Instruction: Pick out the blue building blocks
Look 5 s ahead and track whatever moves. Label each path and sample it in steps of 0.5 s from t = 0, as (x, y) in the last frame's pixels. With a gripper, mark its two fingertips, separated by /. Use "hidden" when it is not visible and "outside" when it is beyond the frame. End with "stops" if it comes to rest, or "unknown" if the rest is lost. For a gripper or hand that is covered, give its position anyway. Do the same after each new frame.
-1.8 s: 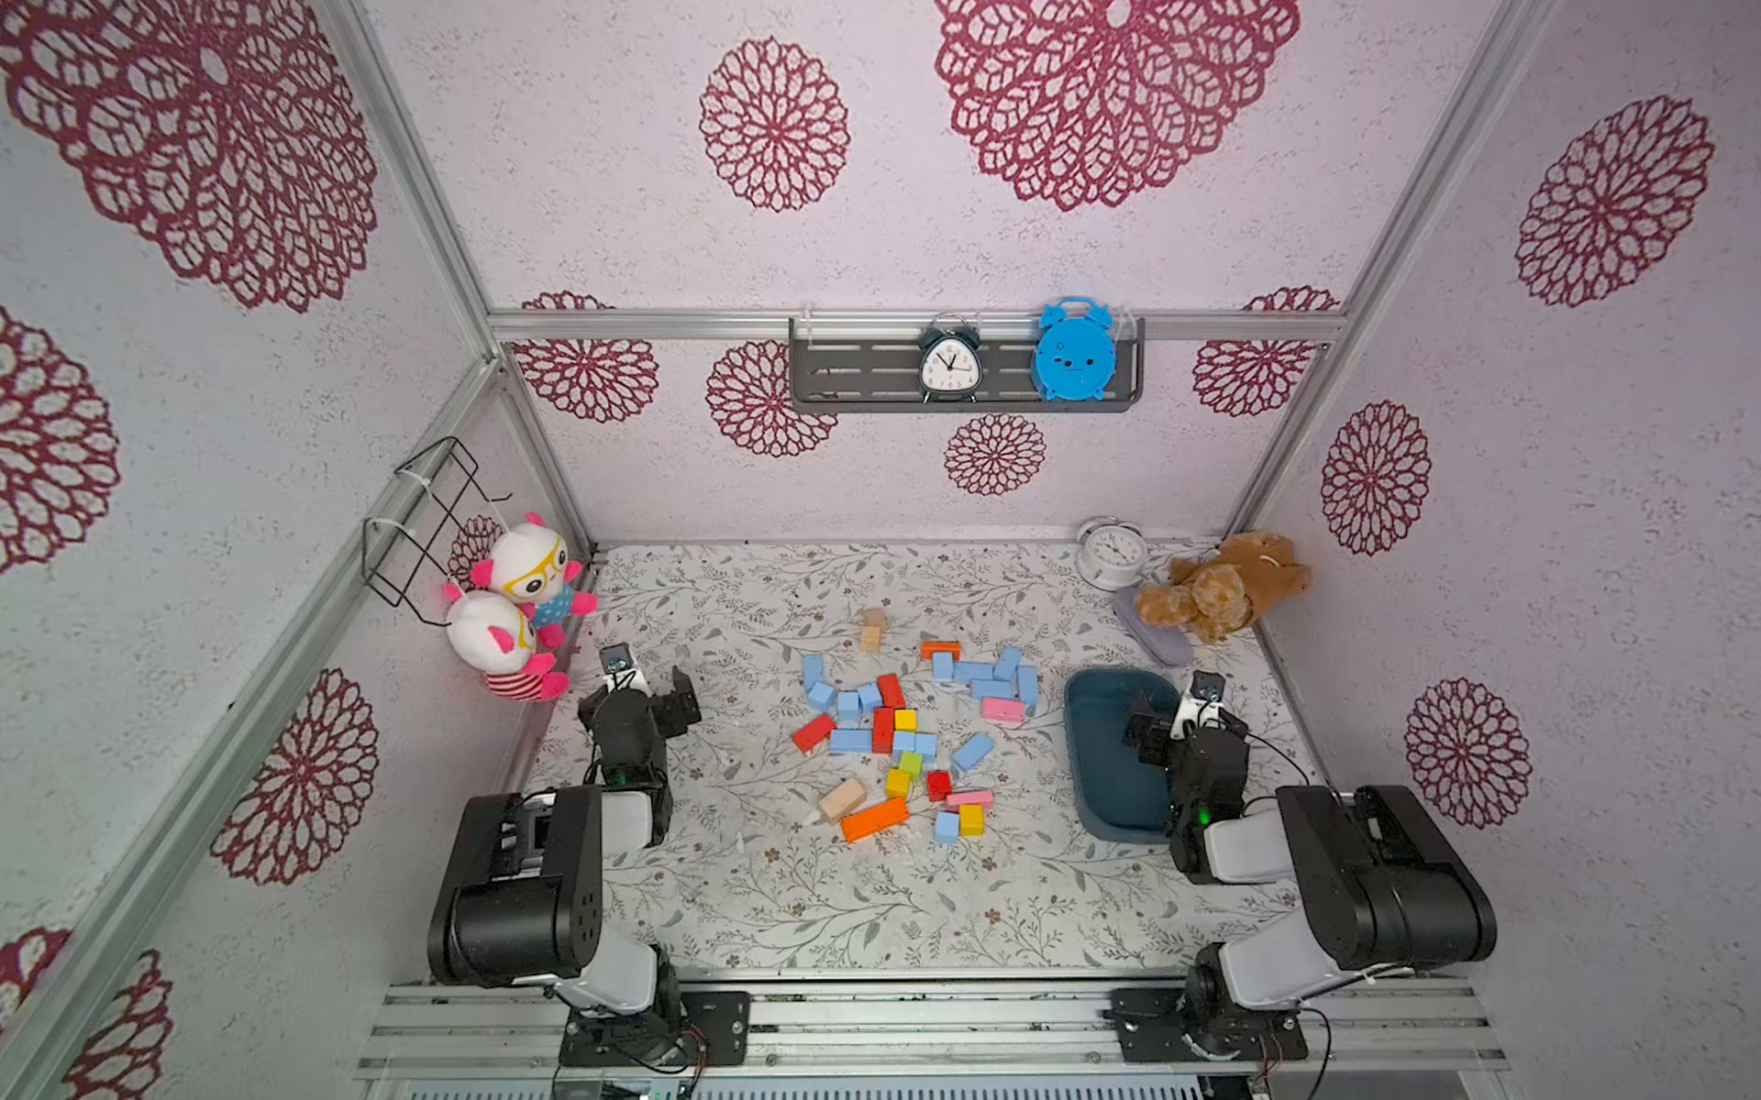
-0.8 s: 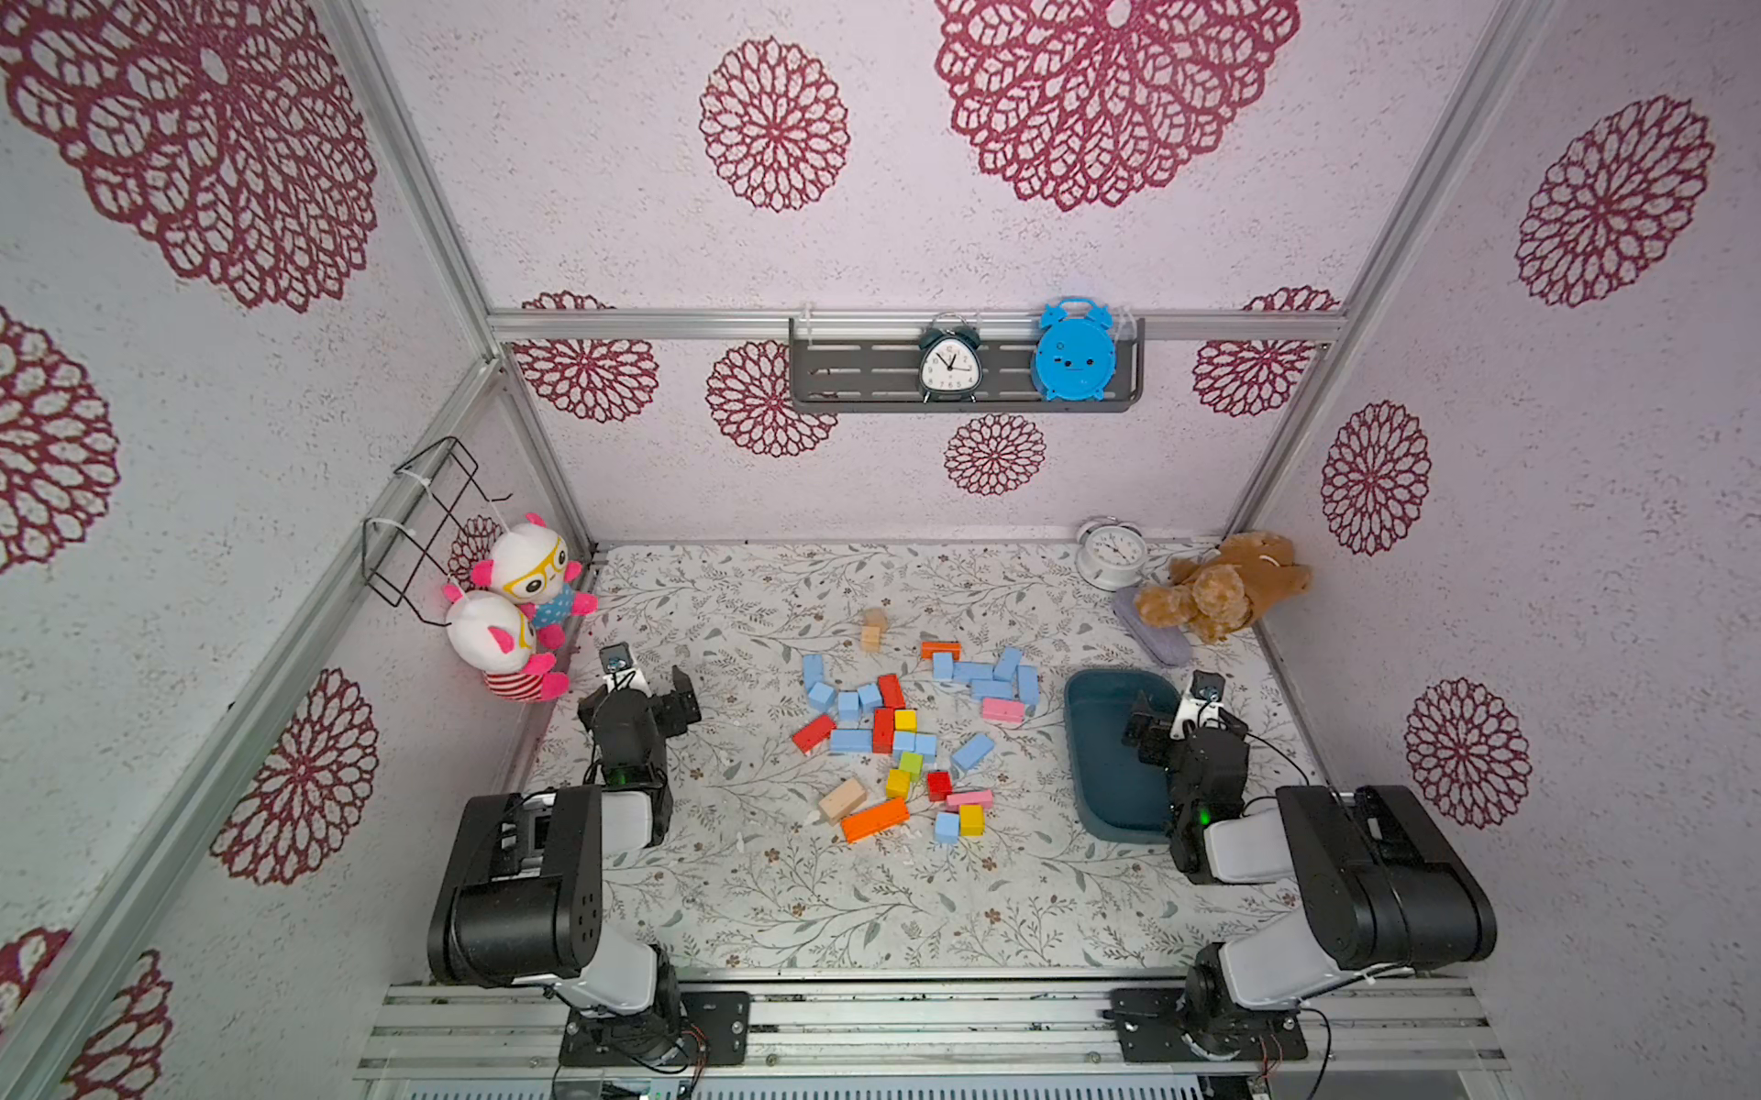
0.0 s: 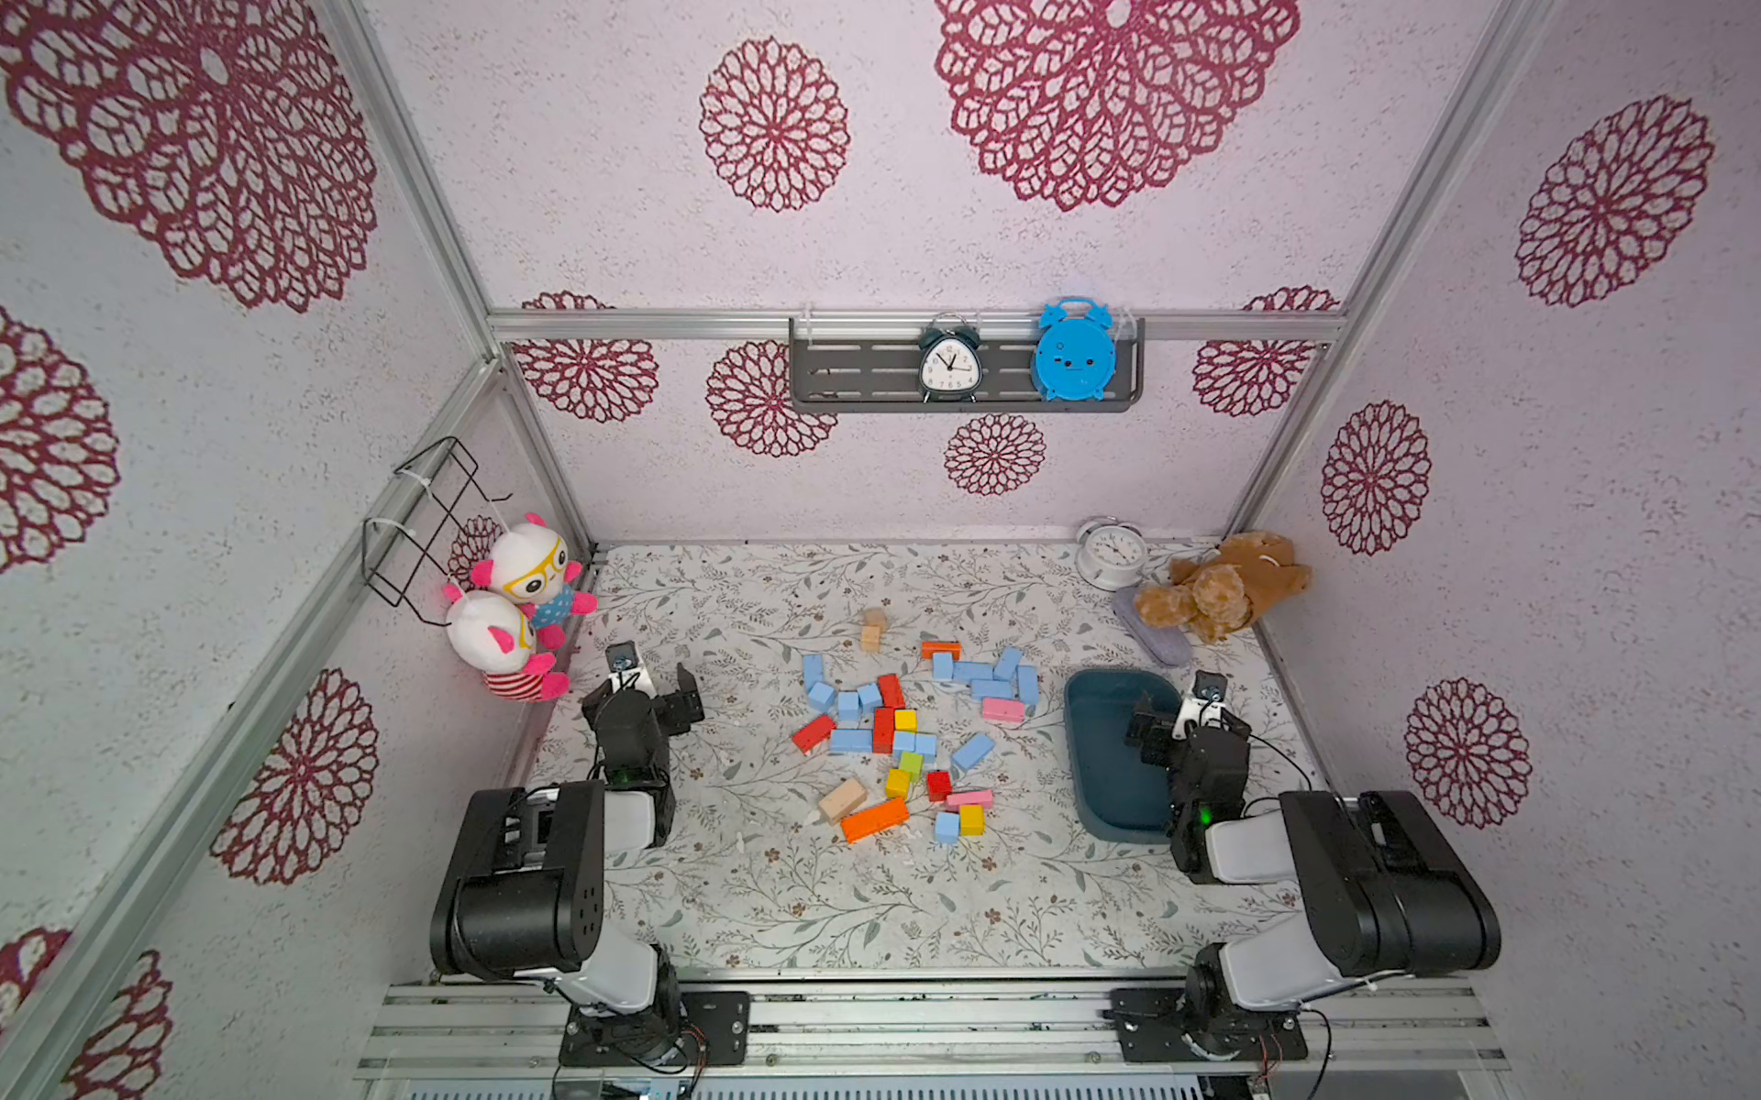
light blue block: (971, 751) (971, 751) (971, 751) (971, 751) (971, 751) (971, 751) (973, 754) hidden (1114, 734) (1098, 748) (1095, 748)
robot's left gripper: (608, 685)/(676, 669) (596, 557)/(667, 539) (723, 653)/(779, 635) (720, 652)/(778, 637) (690, 659)/(747, 638) (662, 664)/(716, 635) (662, 664)/(715, 635) (683, 663)/(736, 637) (802, 662)/(854, 660) (786, 666)/(839, 663) (717, 649)/(772, 634)
robot's right gripper: (1145, 697)/(1215, 709) (1157, 637)/(1226, 661) (1088, 737)/(1141, 763) (1088, 797)/(1138, 826) (1081, 775)/(1124, 795) (972, 753)/(1016, 760) (951, 740)/(984, 744) (977, 741)/(997, 741) (1102, 722)/(1123, 725) (1086, 736)/(1106, 739) (1084, 716)/(1118, 722)

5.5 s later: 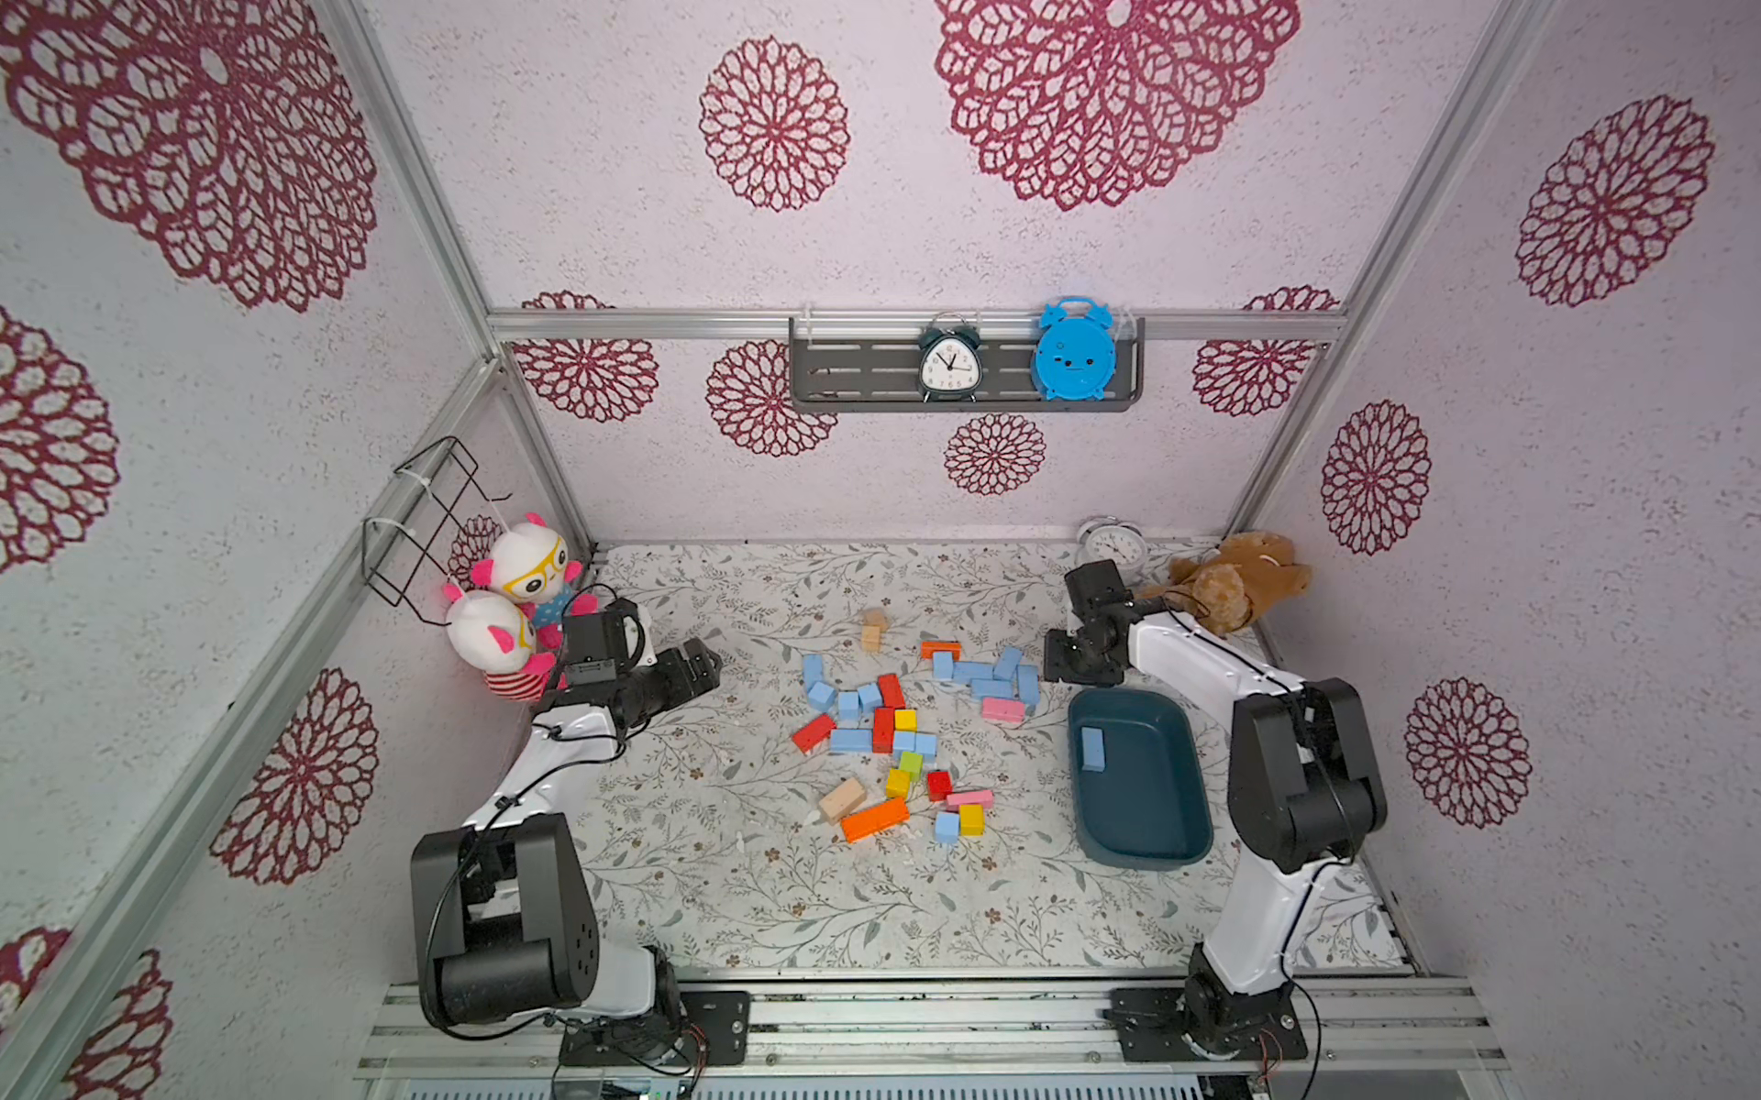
light blue block: (1026, 685) (1026, 685) (1029, 687) (1036, 683) (1130, 706) (1135, 745) (1127, 753) stops
robot's left gripper: (664, 689)/(719, 662) (655, 687)/(710, 660) (656, 690)/(711, 663) (686, 688)/(733, 663) (728, 684)/(774, 668) stops
robot's right gripper: (1045, 669)/(1077, 672) (1017, 670)/(1049, 672) (1019, 682)/(1042, 683) (1024, 682)/(1043, 683) (1129, 670)/(1152, 674) (1122, 743)/(1144, 746) (1106, 743)/(1130, 747) (1105, 727)/(1140, 736) stops

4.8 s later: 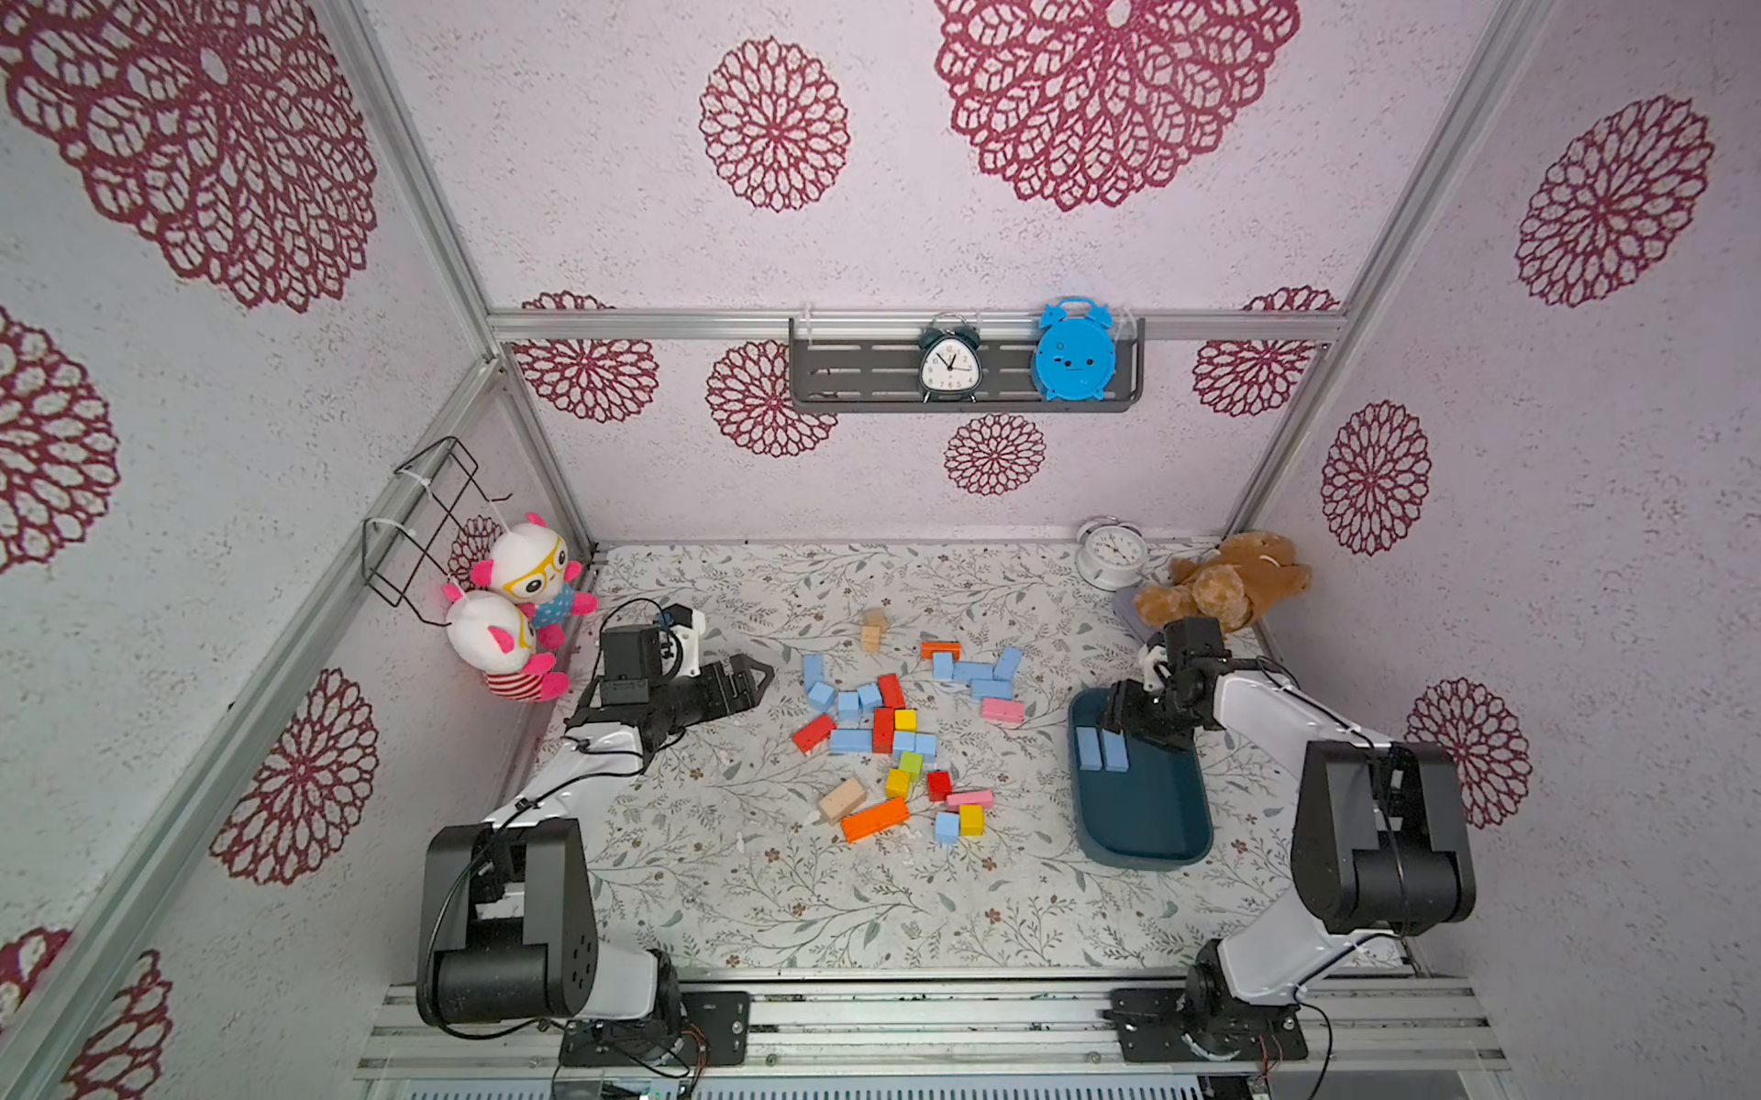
light blue block: (812, 671) (812, 671) (812, 671) (812, 671) (812, 670) (814, 663) (816, 657) (820, 652) (836, 655) (851, 659) (995, 668)
robot's left gripper: (722, 689)/(772, 673) (722, 690)/(772, 674) (708, 668)/(758, 660) (771, 638)/(809, 642) (791, 656)/(819, 655) (798, 666)/(823, 664) (801, 669)/(820, 666) (818, 642)/(835, 634) (832, 648)/(849, 640) (843, 650)/(859, 642) (804, 637)/(857, 614)
robot's right gripper: (1099, 721)/(1138, 735) (1084, 732)/(1118, 746) (1086, 706)/(1124, 715) (1002, 696)/(1037, 701) (1004, 709)/(1039, 716) (998, 708)/(1030, 715) (970, 696)/(1000, 704) (881, 674)/(903, 682) (847, 666)/(867, 674) (845, 662)/(853, 666) (988, 676)/(995, 680)

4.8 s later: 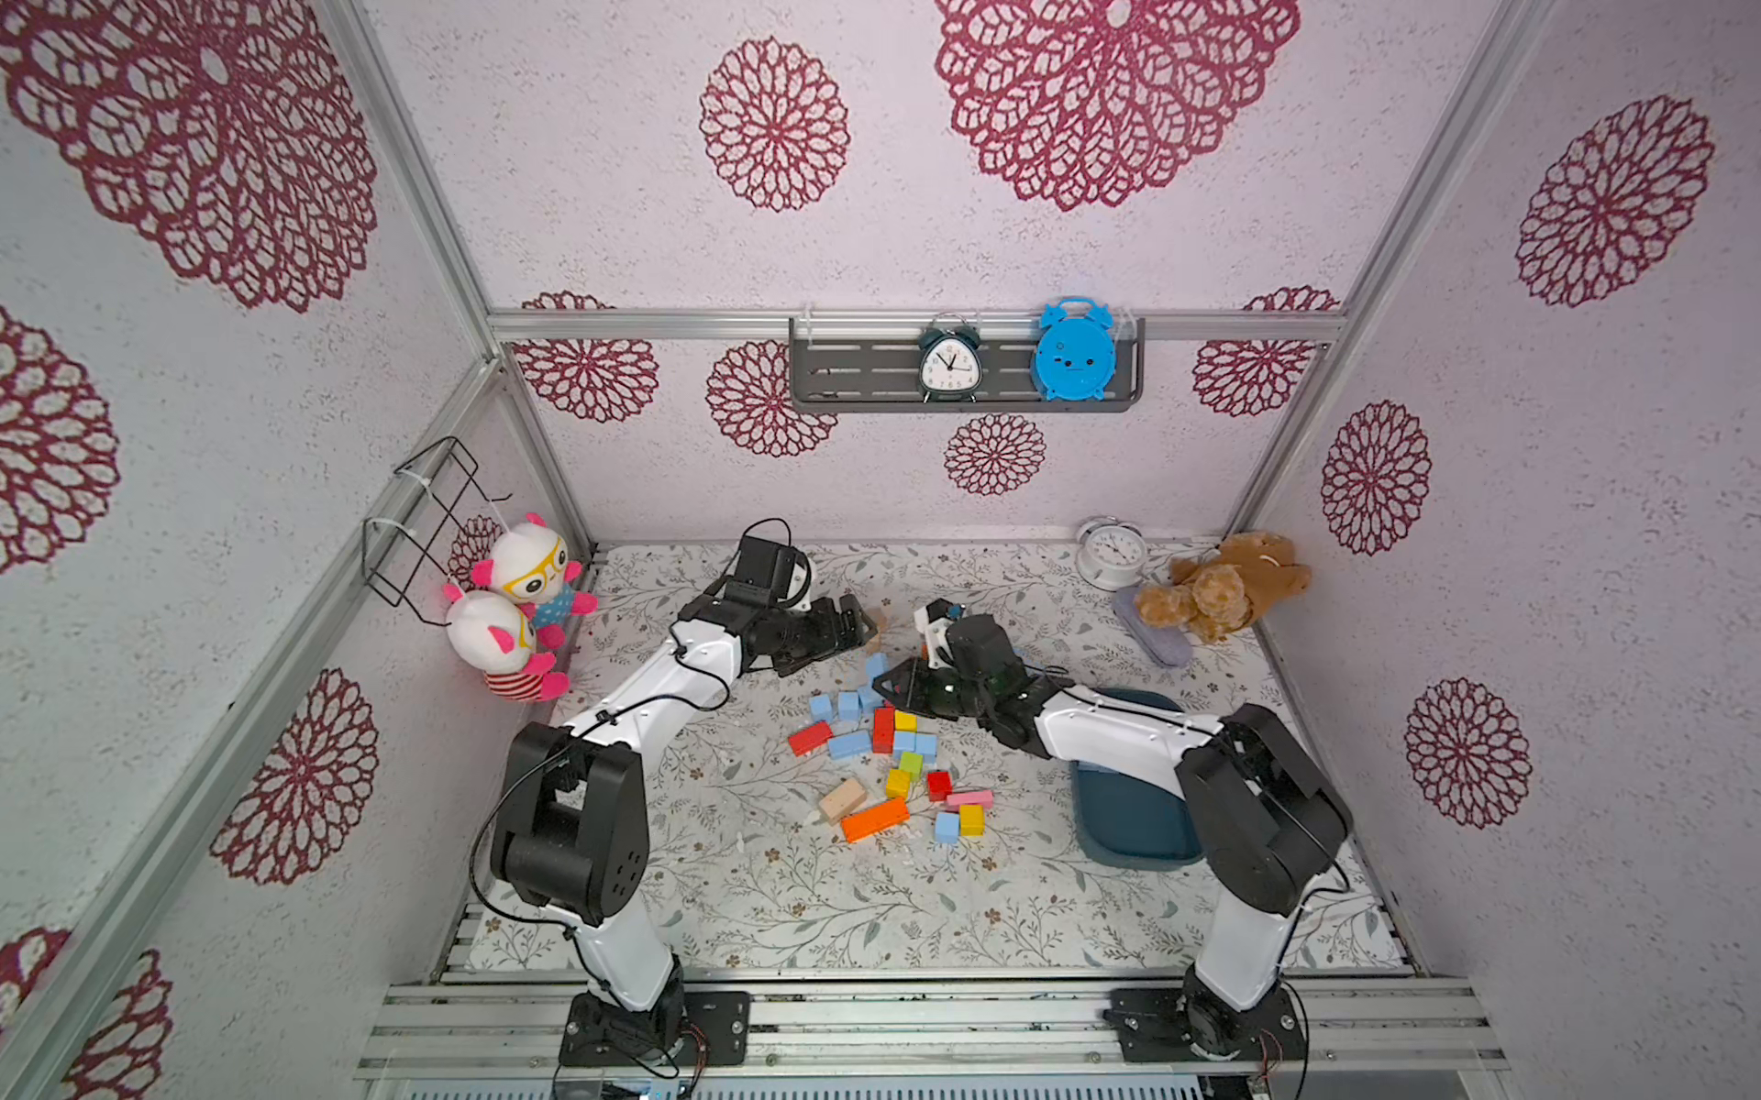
light blue block: (878, 671) (1118, 681) (1140, 746) stops
robot's left gripper: (820, 651)/(872, 628) (788, 642)/(840, 618) (789, 640)/(840, 617) (789, 640)/(841, 617) (791, 641)/(843, 618) (792, 641)/(844, 618) (793, 641)/(845, 620) (795, 646)/(847, 625) (779, 643)/(833, 621) (727, 645)/(781, 618) (721, 642)/(774, 614)
robot's right gripper: (878, 681)/(886, 684) (1122, 700)/(1131, 705) (1132, 743)/(1143, 747) (1124, 750)/(1139, 755) (1136, 747)/(1158, 754) (1136, 746)/(1168, 754) (1122, 742)/(1155, 752) (1113, 738)/(1143, 748) (1110, 685)/(1143, 693) (1020, 654)/(1053, 657) (1001, 647)/(1032, 652)

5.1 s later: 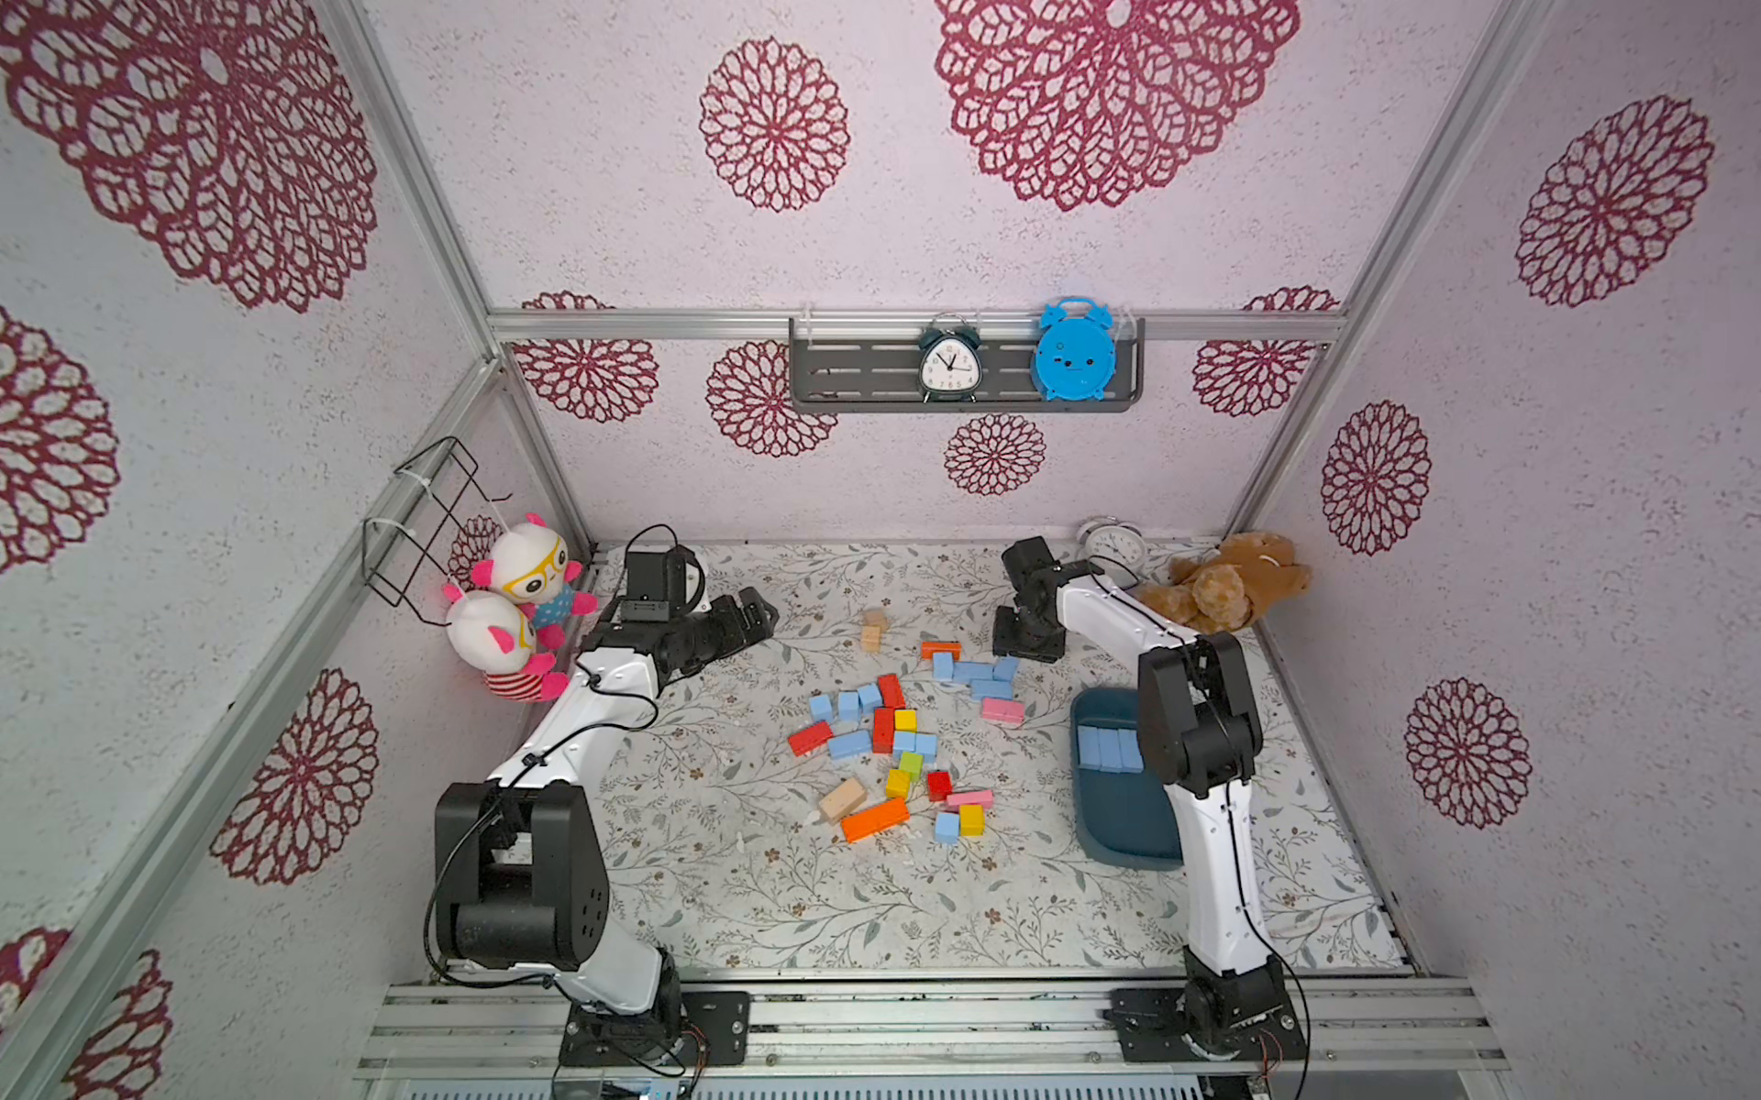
light blue block: (1007, 663) (1010, 665) (1041, 665) (1109, 679) (1175, 743) (1164, 747) (1155, 754) (1153, 754) hidden hidden (1150, 751)
robot's left gripper: (721, 642)/(774, 614) (720, 642)/(773, 613) (730, 653)/(782, 624) (785, 663)/(838, 644) (785, 654)/(839, 637) stops
robot's right gripper: (1001, 649)/(1030, 654) (1005, 662)/(1030, 664) (1008, 658)/(1026, 660) (1117, 669)/(1138, 671) (1163, 732)/(1185, 734) (1151, 736)/(1173, 737) (1142, 741)/(1173, 741) (1146, 751)/(1164, 754) (1151, 786)/(1160, 788) (1154, 775)/(1162, 776) (1146, 762)/(1169, 767)

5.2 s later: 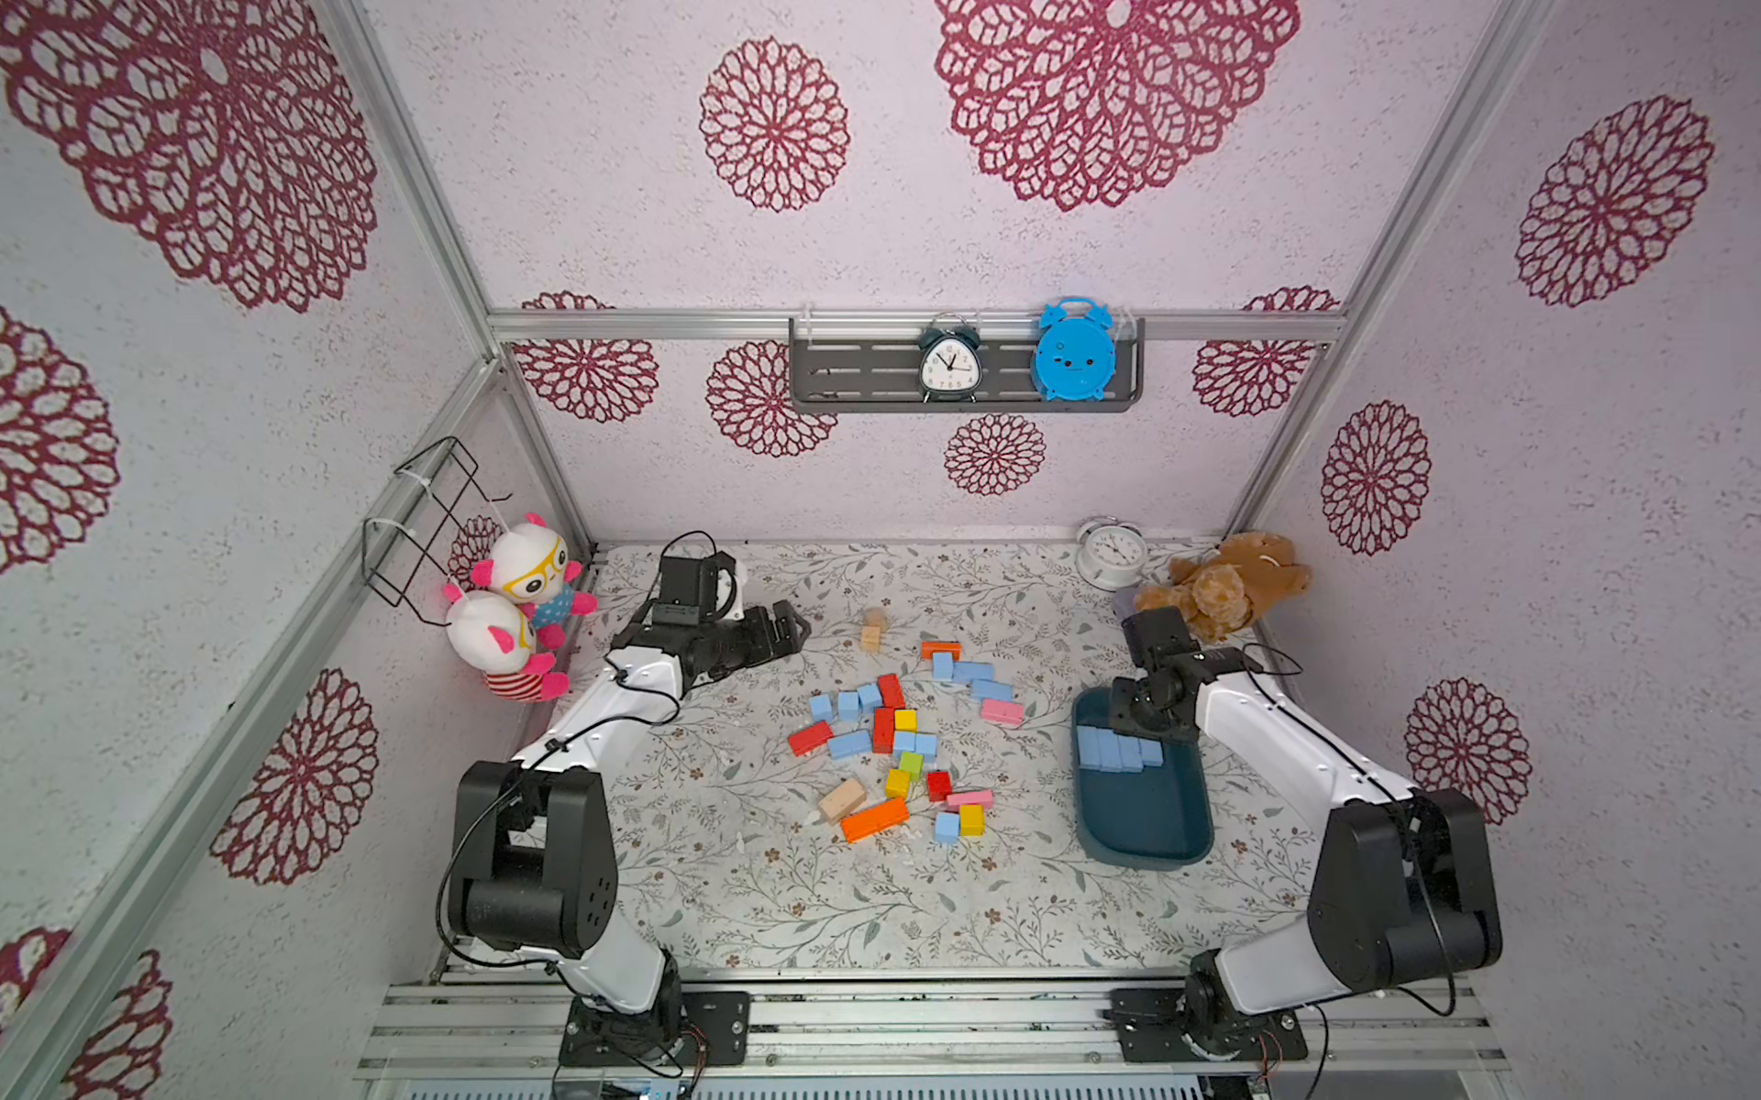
light blue block: (944, 665) (944, 665) (944, 665) (944, 665) (944, 668) (952, 670) hidden hidden (1095, 781) stops
robot's left gripper: (753, 649)/(806, 628) (693, 646)/(745, 617) (685, 649)/(737, 618) (685, 651)/(737, 620) (685, 651)/(737, 620) (693, 651)/(744, 621) (777, 659)/(830, 642) stops
robot's right gripper: (1123, 719)/(1152, 725) (1014, 675)/(1047, 673) (971, 667)/(1004, 658) (936, 655)/(968, 646) (924, 666)/(955, 658) (931, 665)/(948, 661) (1058, 687)/(1079, 688) (1094, 781)/(1116, 786) (1078, 771)/(1108, 779) (1092, 748)/(1122, 763) (1098, 766)/(1119, 786)

